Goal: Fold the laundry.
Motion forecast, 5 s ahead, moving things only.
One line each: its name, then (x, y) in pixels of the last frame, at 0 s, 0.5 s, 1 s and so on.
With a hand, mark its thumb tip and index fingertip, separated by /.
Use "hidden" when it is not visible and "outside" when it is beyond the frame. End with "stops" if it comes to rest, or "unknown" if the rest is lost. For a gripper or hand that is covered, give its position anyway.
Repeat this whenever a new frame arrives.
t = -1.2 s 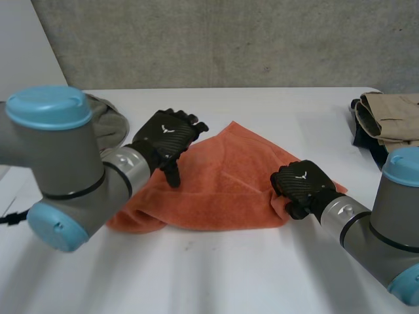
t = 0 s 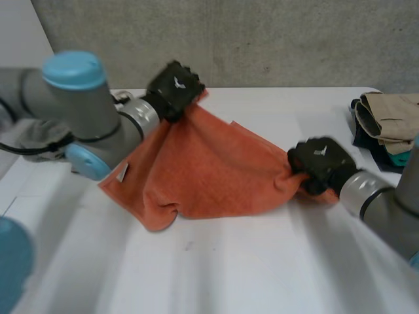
orange towel: (206, 167) (208, 172) (203, 117) (202, 112) (206, 152) (210, 168) (216, 126) (222, 93) (222, 129) (214, 137) (198, 105)
left robot hand: (184, 113)/(202, 91) (141, 135)/(147, 117) (129, 117)/(133, 97) (122, 134)/(128, 113) (114, 181)/(123, 160) (94, 186)/(103, 167) (78, 95)/(82, 81) (91, 29)/(95, 19) (106, 83)/(108, 68) (115, 115)/(115, 97) outside
right robot hand: (304, 186)/(293, 170) (307, 147)/(295, 137) (300, 102)/(287, 90) (296, 115)/(283, 101) (296, 167)/(283, 154) (318, 166)/(304, 156) (348, 82)/(335, 71) (341, 62)/(331, 37) (328, 151)/(316, 109) (303, 203)/(296, 152) (267, 200)/(273, 152)

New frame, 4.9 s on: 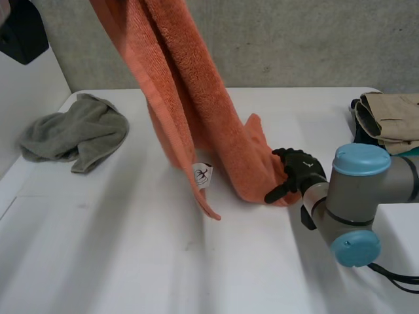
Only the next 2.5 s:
orange towel: (196, 111) (206, 82) (215, 53) (223, 47) (224, 132) (224, 136)
left robot hand: outside outside outside outside (98, 137)/(96, 124) (90, 144)/(89, 132)
right robot hand: (267, 200)/(273, 152) outside outside outside (334, 154)/(331, 143) (352, 165)/(350, 156)

